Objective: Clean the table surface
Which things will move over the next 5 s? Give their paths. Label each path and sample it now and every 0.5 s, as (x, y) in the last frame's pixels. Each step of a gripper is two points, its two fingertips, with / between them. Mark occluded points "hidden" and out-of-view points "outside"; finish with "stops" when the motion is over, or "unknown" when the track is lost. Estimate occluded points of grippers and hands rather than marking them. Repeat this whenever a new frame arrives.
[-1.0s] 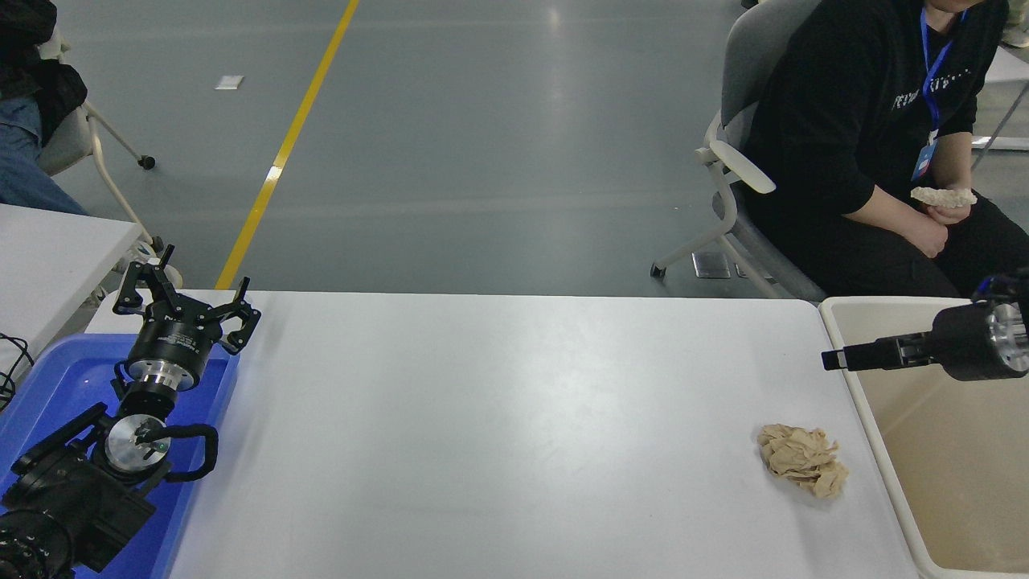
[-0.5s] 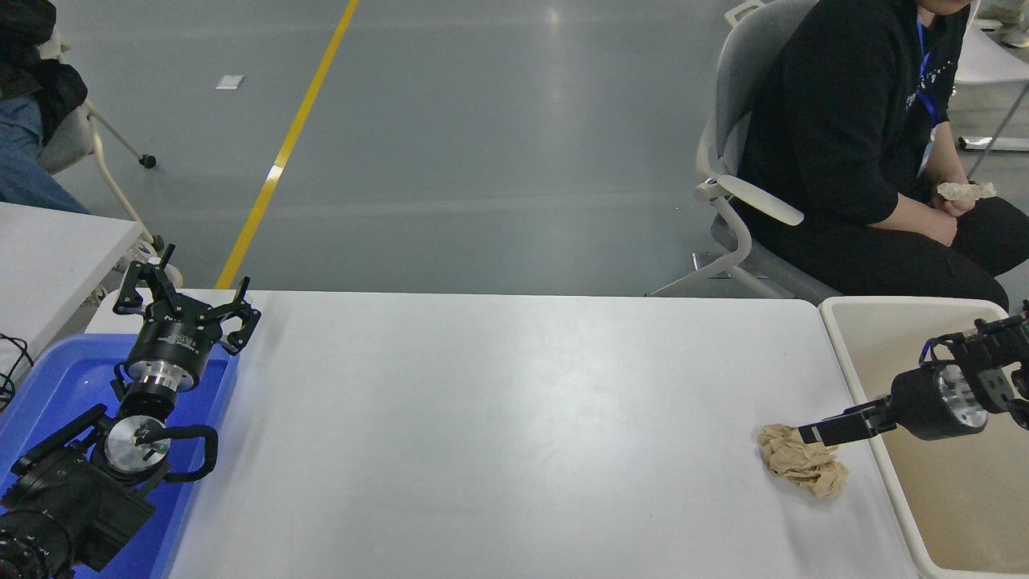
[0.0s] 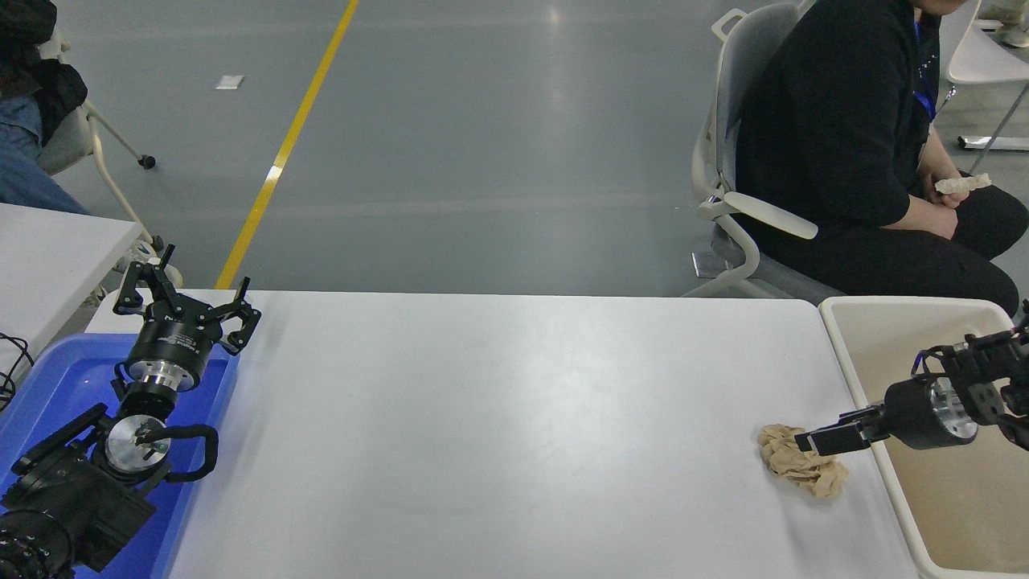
crumpled brown paper: (802, 460) (799, 462) (796, 460) (791, 427) (771, 320) (774, 190) (871, 148) (998, 261) hidden (986, 450) (971, 456)
robot's right gripper: (779, 465)/(814, 442) (764, 477)/(798, 449) (760, 475)/(779, 459) (773, 452)/(773, 452) (741, 323)/(741, 323) (739, 150)/(739, 150) (865, 116)/(865, 116) (1026, 242)/(1026, 242) outside outside (966, 429)/(971, 434)

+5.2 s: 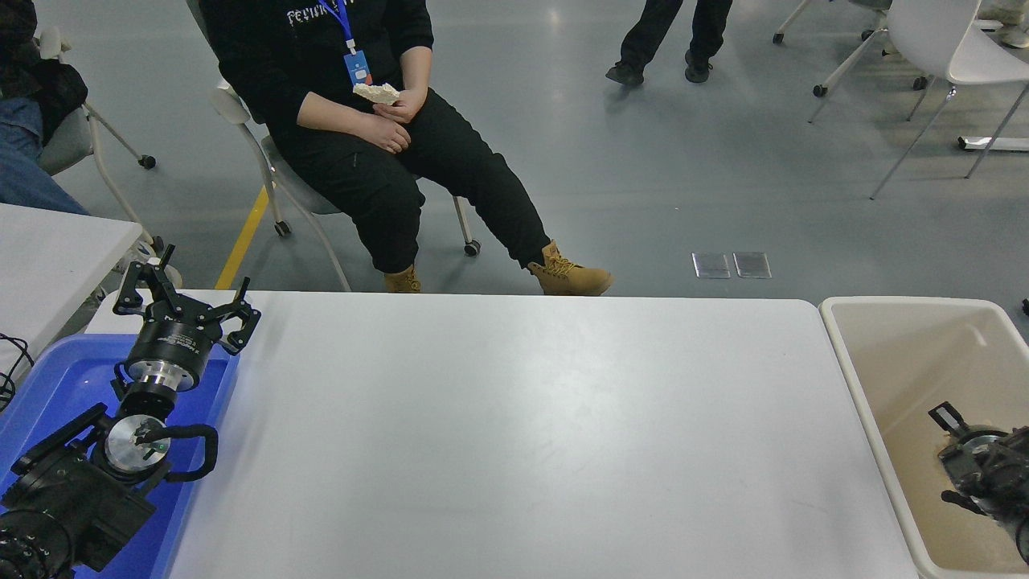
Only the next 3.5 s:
robot's right gripper: (954, 415)/(982, 443) (955, 394)/(1006, 447) (976, 335)/(1015, 391) (983, 213)/(978, 276) (967, 73)/(925, 142) (935, 76)/(876, 136) (905, 179)/(840, 222) (878, 241)/(820, 280)

